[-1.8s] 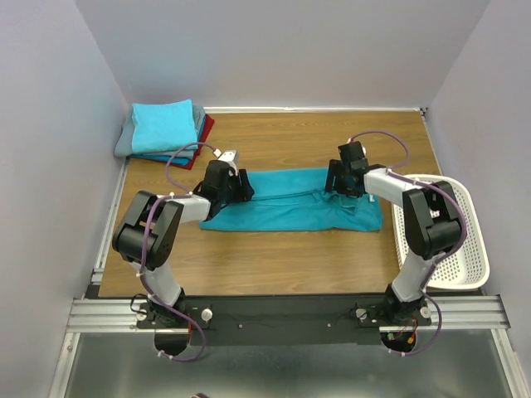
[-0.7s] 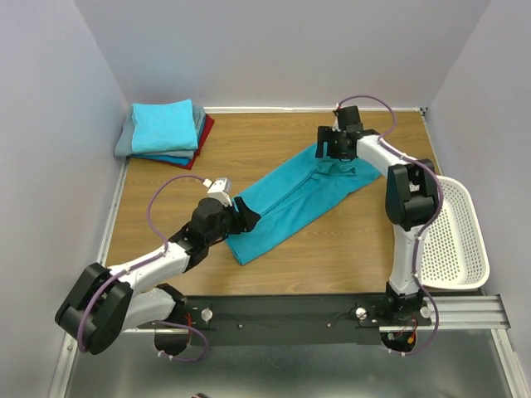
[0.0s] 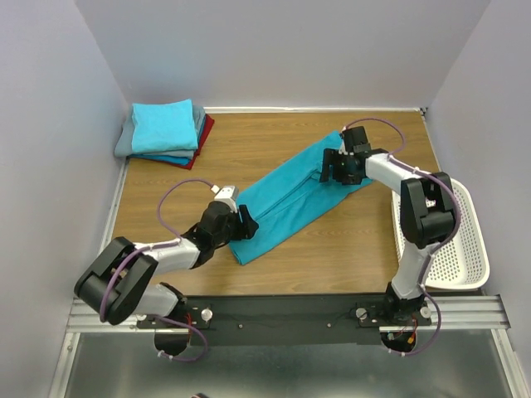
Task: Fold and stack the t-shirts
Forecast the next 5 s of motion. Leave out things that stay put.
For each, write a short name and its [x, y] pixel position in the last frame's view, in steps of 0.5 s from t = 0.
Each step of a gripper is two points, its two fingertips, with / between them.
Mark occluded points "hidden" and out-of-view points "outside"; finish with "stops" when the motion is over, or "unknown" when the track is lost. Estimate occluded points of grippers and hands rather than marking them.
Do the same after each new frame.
teal t-shirt: [299, 195] [300, 197] [303, 202] stops
robot's left gripper: [245, 224]/[258, 225] [267, 238]/[279, 240] [306, 258]/[316, 261] [309, 243]/[320, 248] [276, 240]/[289, 243] [266, 245]/[279, 247] [259, 248]/[272, 250] [256, 255]/[269, 258] [262, 265]/[271, 267] [267, 274]/[273, 275] [273, 270]/[273, 270]
robot's right gripper: [321, 181]/[342, 183] [315, 164]/[335, 167] [305, 153]/[324, 155] [310, 166]/[331, 168] [325, 221]/[345, 224] [322, 248]/[340, 251] [322, 265]/[340, 269] [330, 278]/[338, 280] [334, 281]/[335, 281] stops

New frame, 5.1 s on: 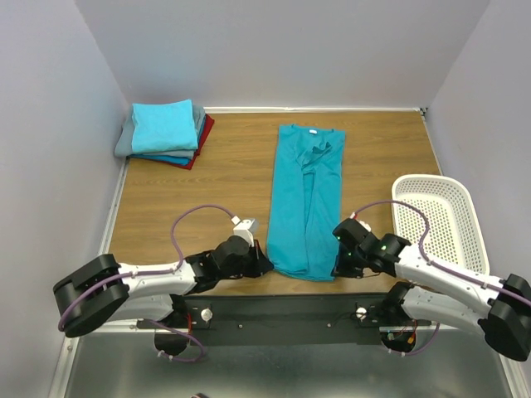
teal t-shirt: [306, 203] [308, 187] [309, 176] [309, 168] [309, 163] [309, 162] [309, 162] [308, 164] [307, 171] [305, 180] [302, 189]
robot's left gripper: [273, 265]/[273, 265] [280, 222]/[280, 222] [285, 188]/[285, 188] [283, 170]/[283, 170] [268, 171]/[281, 173] [269, 195]/[282, 198] [271, 199]/[282, 201] [281, 208]/[281, 208] [282, 198]/[282, 198] [283, 214]/[283, 214] [277, 206]/[277, 206]
robot's right gripper: [333, 272]/[333, 272] [329, 231]/[329, 231] [337, 195]/[337, 195] [336, 174]/[336, 174] [326, 170]/[351, 173] [332, 201]/[350, 204] [333, 205]/[347, 208] [337, 207]/[339, 207] [346, 195]/[346, 195] [353, 198]/[353, 198] [344, 177]/[344, 177]

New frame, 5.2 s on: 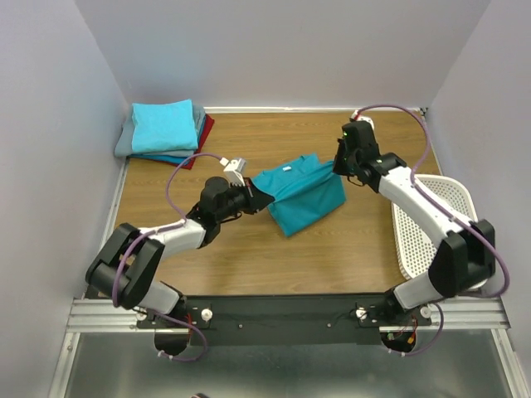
teal t-shirt: [301, 192] [299, 181] [298, 177] [298, 177] [298, 177] [298, 178] [295, 177] [259, 156] [224, 131] [195, 116] [176, 117]
robot's left gripper: [273, 197]/[273, 197] [265, 174]/[265, 174] [247, 172]/[263, 171] [256, 190]/[270, 189] [264, 187]/[280, 185] [276, 185]/[291, 183] [279, 188]/[279, 188] [244, 145]/[244, 145] [214, 118]/[214, 118] [178, 97]/[178, 97] [156, 100]/[156, 100]
robot's right gripper: [336, 165]/[336, 165] [321, 149]/[321, 149] [310, 152]/[334, 153] [297, 172]/[318, 171] [294, 180]/[315, 179] [292, 182]/[312, 182] [298, 192]/[317, 191] [304, 183]/[325, 182] [309, 191]/[330, 189] [308, 195]/[329, 194] [308, 196]/[329, 195]

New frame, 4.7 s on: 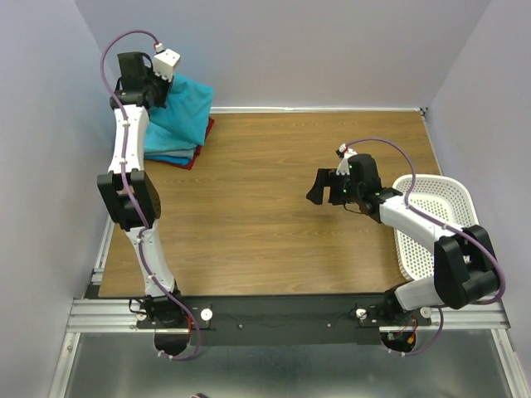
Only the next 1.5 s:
teal t-shirt: [181, 110] [173, 122] stops
robot's left gripper: [165, 94]/[165, 94] [141, 111]/[155, 114] [139, 132]/[159, 127] [185, 152]/[206, 149]
robot's right gripper: [308, 196]/[329, 195] [308, 196]/[329, 195] [316, 189]/[339, 188] [337, 180]/[363, 182]

